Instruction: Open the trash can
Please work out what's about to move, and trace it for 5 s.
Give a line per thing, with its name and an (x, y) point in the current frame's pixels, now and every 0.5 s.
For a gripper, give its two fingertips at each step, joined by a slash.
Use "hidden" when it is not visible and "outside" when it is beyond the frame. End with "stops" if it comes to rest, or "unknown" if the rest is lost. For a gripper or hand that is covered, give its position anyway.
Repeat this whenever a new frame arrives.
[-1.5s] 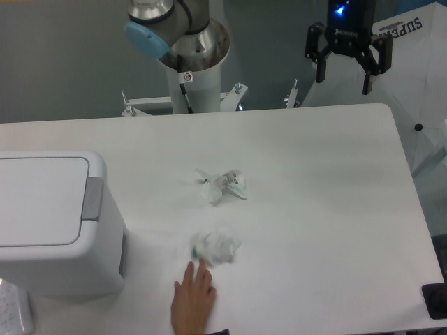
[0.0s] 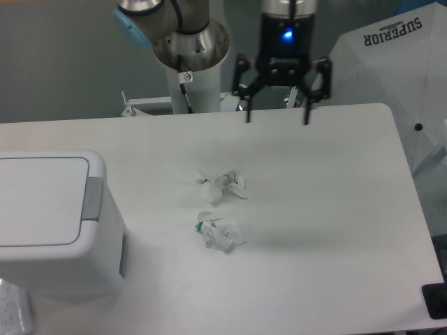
gripper: (311, 119)/(258, 118) (233, 143)/(178, 138) (188, 178)/(132, 167) (162, 201)/(107, 189) (155, 208)/(101, 195) (153, 209)/(99, 196) (151, 212)/(98, 199) (152, 213)/(99, 200) (152, 213)/(99, 200) (152, 213)/(98, 200) (227, 193)/(169, 191)

